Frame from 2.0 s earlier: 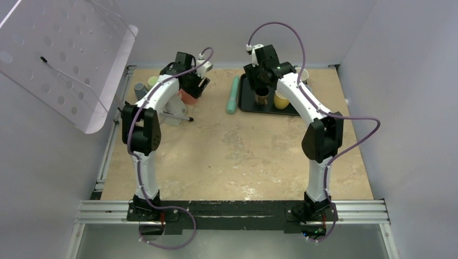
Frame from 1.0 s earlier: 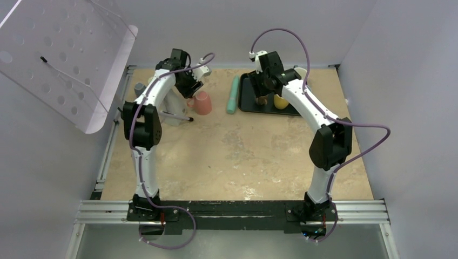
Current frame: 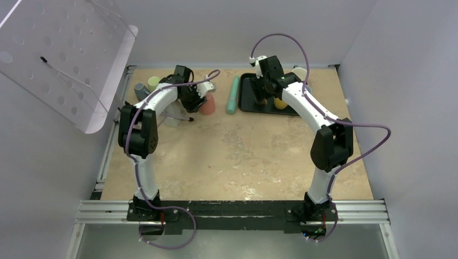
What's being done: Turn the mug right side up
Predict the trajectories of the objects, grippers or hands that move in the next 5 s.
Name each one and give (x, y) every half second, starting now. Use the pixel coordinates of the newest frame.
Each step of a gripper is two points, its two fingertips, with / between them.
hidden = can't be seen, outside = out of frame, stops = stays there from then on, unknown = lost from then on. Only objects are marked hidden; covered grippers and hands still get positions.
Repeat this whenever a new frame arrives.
pink mug: (206, 104) (206, 105) (205, 103) (207, 106) (208, 109) (209, 104) (215, 87) (229, 65) (243, 59) (266, 41) (274, 59)
robot's left gripper: (194, 104)/(197, 111) (203, 110)/(205, 116) (192, 86)/(195, 100) (196, 102)/(196, 112) (196, 110)/(199, 116) (199, 111)/(200, 112) (208, 95)/(209, 96) (224, 74)/(225, 73) (228, 84)/(230, 83) (198, 84)/(214, 92) (190, 95)/(206, 104)
robot's right gripper: (259, 97)/(271, 91) (260, 99)/(272, 93) (261, 102)/(273, 96) (262, 102)/(273, 97) (262, 103)/(274, 98) (262, 107)/(274, 102) (249, 91)/(264, 89) (240, 78)/(247, 80) (235, 69)/(235, 69) (264, 39)/(264, 39) (267, 71)/(268, 70)

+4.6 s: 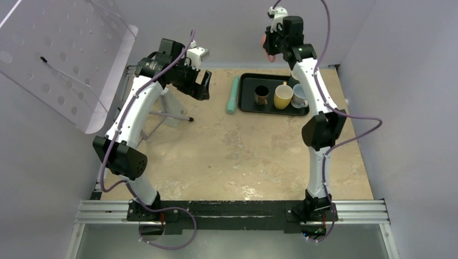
pink mug: (272, 43) (274, 65) (276, 76) stops
white metronome: (172, 107) (172, 107) (172, 107) (172, 107) (172, 107) (172, 107) (172, 107) (172, 107) (172, 107) (184, 97) (207, 80)
robot's left gripper: (192, 88)/(209, 97) (190, 95)/(206, 104) (190, 95)/(206, 104) (190, 95)/(206, 105) (190, 95)/(206, 105) (190, 95)/(206, 105) (178, 86)/(195, 97) (155, 76)/(174, 86) (163, 94)/(170, 97) (182, 78)/(190, 81) (202, 63)/(212, 67)
robot's right gripper: (265, 46)/(266, 45) (267, 73)/(268, 72) (267, 78)/(268, 78) (266, 82)/(267, 82) (269, 85)/(270, 84) (269, 82)/(274, 77) (270, 70)/(280, 62) (264, 59)/(277, 51) (261, 70)/(274, 62) (262, 73)/(274, 65) (264, 75)/(277, 67)

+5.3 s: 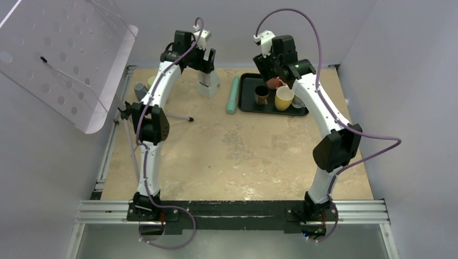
light green mug: (155, 86) (158, 89) (160, 92) hidden (177, 89) (181, 79) (192, 79) (207, 75) (223, 73) (253, 62) (253, 73)
robot's left gripper: (197, 62)/(213, 68) (164, 70)/(182, 70) (155, 94)/(171, 93) (156, 98)/(164, 98) (164, 96)/(167, 96) (172, 92)/(174, 92) (184, 94)/(186, 94) (201, 91)/(203, 90) (195, 93)/(210, 90) (175, 89)/(195, 91) (174, 89)/(193, 91)
robot's right gripper: (264, 73)/(277, 64) (261, 78)/(275, 71) (256, 80)/(269, 75) (255, 79)/(268, 73) (256, 78)/(268, 72) (238, 84)/(252, 81) (211, 90)/(221, 89) (205, 81)/(209, 82) (216, 75)/(217, 75) (245, 56)/(246, 55) (245, 81)/(247, 81)

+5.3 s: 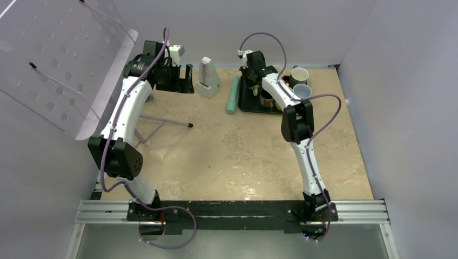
small grey mug: (145, 94) (145, 94) (144, 93) (142, 91) (141, 90) (140, 89) (142, 89) hidden hidden (187, 103) (199, 102)
robot's left gripper: (174, 89)/(194, 91) (172, 91)/(191, 95) (157, 80)/(168, 94) (157, 84)/(154, 98) (154, 83)/(149, 94) (152, 84)/(147, 90) (150, 88)/(150, 89) (156, 87)/(156, 87) (170, 85)/(170, 85) (185, 96)/(185, 96) (195, 94)/(195, 94)
robot's right gripper: (247, 84)/(248, 83) (244, 77)/(255, 72) (246, 50)/(261, 44) (242, 75)/(255, 68) (242, 75)/(255, 69) (242, 75)/(255, 68) (244, 76)/(257, 69) (247, 75)/(261, 68) (249, 72)/(263, 66) (227, 85)/(239, 77) (202, 93)/(211, 85)

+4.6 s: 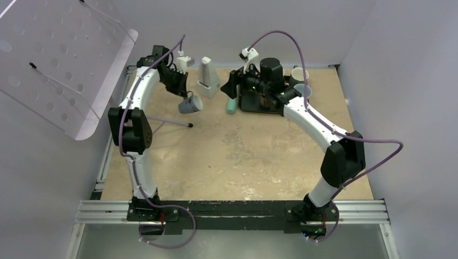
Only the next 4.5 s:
small grey mug: (190, 104) (199, 102) (200, 103) hidden hidden hidden hidden (249, 94) stops
robot's left gripper: (187, 96)/(187, 96) (196, 94)/(196, 94) (197, 94)/(197, 94) (187, 91)/(201, 95) (182, 99)/(197, 103) (181, 100)/(196, 104) (182, 103)/(197, 108) (185, 107)/(202, 116) (174, 128)/(190, 143) (171, 134)/(189, 144)
robot's right gripper: (222, 88)/(234, 81) (198, 95)/(207, 87) (199, 102)/(200, 101) (221, 101)/(221, 101) (248, 93)/(248, 93) (243, 98)/(243, 98) (239, 94)/(250, 86) (297, 81)/(314, 79) (311, 110)/(328, 114) (318, 122)/(334, 128)

